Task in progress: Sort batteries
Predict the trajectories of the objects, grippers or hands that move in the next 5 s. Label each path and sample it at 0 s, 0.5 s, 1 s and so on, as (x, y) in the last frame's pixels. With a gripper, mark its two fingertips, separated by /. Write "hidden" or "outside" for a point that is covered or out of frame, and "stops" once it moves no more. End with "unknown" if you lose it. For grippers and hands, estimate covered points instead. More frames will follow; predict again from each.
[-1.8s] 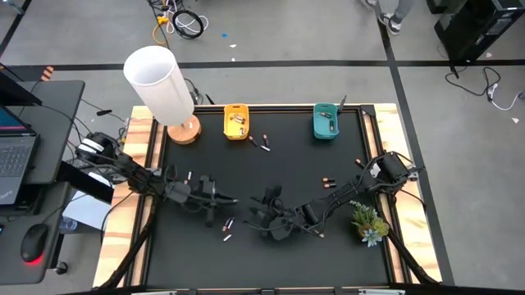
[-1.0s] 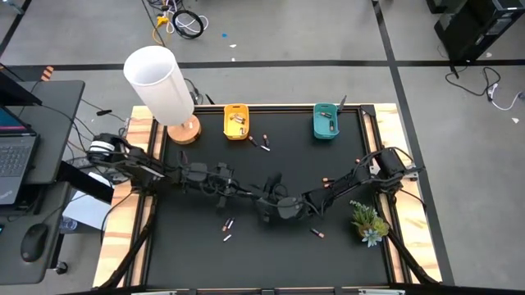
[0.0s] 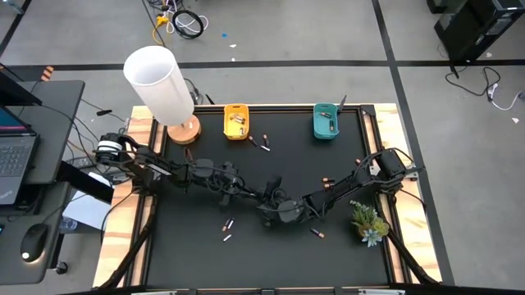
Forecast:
black and silver battery: (262, 196) (260, 195) (260, 194) (260, 195) (260, 197) (260, 198) (259, 199) (276, 185) hidden hidden hidden
left gripper: (262, 193)/(260, 197) (260, 192)/(258, 196) (259, 192)/(258, 196) (259, 193)/(258, 197) (259, 194)/(258, 198) (256, 193)/(254, 199) (247, 189)/(245, 198) (236, 190)/(235, 199) stops
right gripper: (254, 190)/(252, 201) (258, 192)/(254, 201) (259, 193)/(255, 200) (258, 193)/(255, 199) (258, 194)/(255, 199) (259, 195)/(256, 199) (261, 198)/(259, 202) (283, 179)/(281, 183) (291, 150)/(287, 154) (251, 132)/(248, 136) (241, 121)/(236, 125)

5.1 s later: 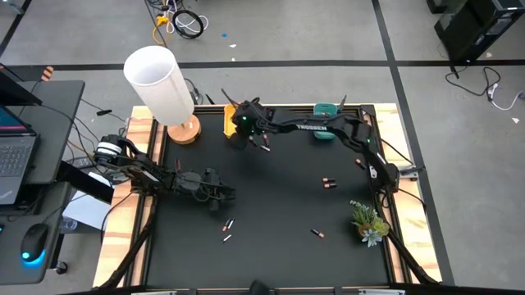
left gripper: (236, 188)/(235, 197) (236, 189)/(235, 198) (240, 191)/(238, 199) (248, 192)/(245, 201) (242, 198)/(235, 203) (238, 186)/(230, 189) (231, 186)/(224, 190) (217, 193)/(210, 195) (217, 194)/(209, 197) (220, 190)/(213, 194) (230, 172)/(227, 182)
right gripper: (240, 120)/(235, 124) (244, 128)/(240, 134) (259, 199)/(255, 208) (281, 205)/(278, 213) (292, 210)/(289, 217) (296, 209)/(293, 216) (308, 218)/(307, 227) (316, 220)/(313, 230) (316, 223)/(313, 234) (316, 226)/(314, 236) (318, 228)/(314, 236)

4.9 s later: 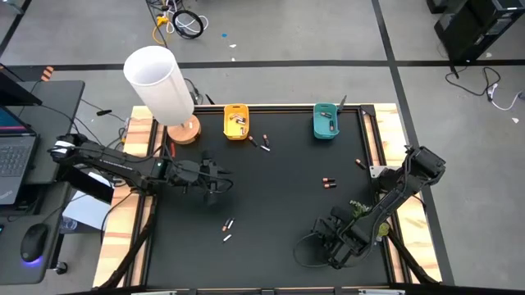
left gripper: (230, 172)/(226, 182) (231, 174)/(228, 184) (231, 175)/(228, 184) (232, 176)/(228, 185) (234, 178)/(230, 187) (238, 177)/(235, 187) (241, 178)/(241, 187) (243, 188)/(242, 196) stops
right gripper: (317, 228)/(314, 236) (318, 230)/(315, 235) (317, 227)/(314, 232) (313, 223)/(310, 227) (308, 200)/(306, 204) (308, 152)/(306, 156) (315, 123)/(312, 127) (321, 122)/(318, 125) (323, 123)/(320, 126) stops

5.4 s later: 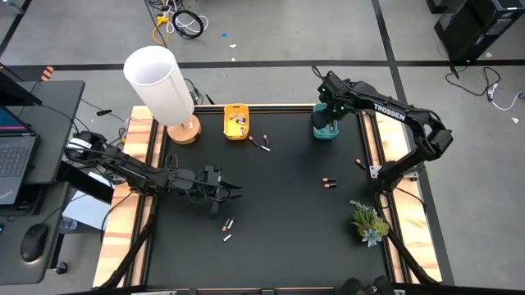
black and silver battery: (227, 238) (227, 238) (227, 238) (227, 238) (227, 238) (227, 238) (228, 238) (229, 238) (231, 236) (235, 234) (235, 225)
left gripper: (243, 188)/(242, 197) (242, 189)/(242, 197) (238, 196)/(237, 204) (228, 213)/(224, 222) (214, 219)/(209, 227) (205, 223)/(199, 230) stops
right gripper: (327, 121)/(320, 126) (296, 151)/(291, 158) (269, 183)/(266, 191) (253, 212)/(251, 222) (237, 220)/(236, 235) (227, 225)/(227, 243) (225, 225)/(226, 242) (223, 225)/(226, 241) (223, 224)/(228, 239) (224, 223)/(231, 236) (219, 221)/(231, 229)

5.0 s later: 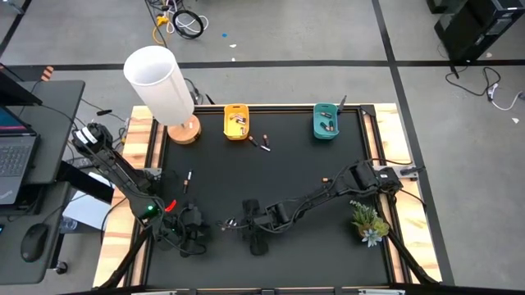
black and copper battery: (226, 225) (225, 224) (225, 224) (226, 224) (226, 224) (226, 223) (227, 218) (227, 214) (229, 214) (229, 214) (228, 206)
left gripper: (205, 222)/(199, 229) (205, 222)/(199, 229) (212, 225)/(208, 234) (215, 226)/(215, 236) (218, 224)/(221, 234) (221, 219)/(226, 228) (221, 217)/(226, 224) (222, 214)/(226, 219) (224, 215)/(227, 219) (224, 215)/(227, 219) (224, 206)/(227, 211)
right gripper: (219, 221)/(231, 229) (217, 221)/(231, 228) (230, 222)/(233, 231) (235, 224)/(235, 234) (237, 225)/(236, 235) stops

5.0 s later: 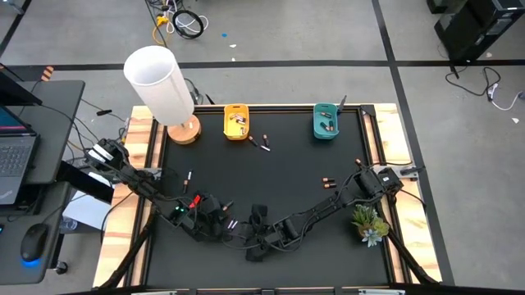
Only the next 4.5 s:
black and copper battery: (228, 206) (228, 206) (229, 205) (229, 205) (228, 203) (228, 199) (219, 194) (211, 193) (209, 194) (215, 177)
left gripper: (224, 206)/(227, 211) (225, 205)/(228, 209) (225, 204)/(229, 208) (226, 204)/(229, 208) (225, 202)/(228, 206) (224, 198)/(227, 202) (216, 192)/(217, 197) (208, 191)/(209, 196) (205, 190)/(208, 200) (208, 201)/(208, 211)
right gripper: (240, 224)/(237, 235) (240, 224)/(237, 235) (240, 224)/(237, 234) (241, 222)/(238, 233) (241, 218)/(238, 229) (234, 207)/(231, 219) (218, 193)/(217, 204) (210, 189)/(210, 197) (210, 192)/(210, 196) (217, 175)/(216, 179)

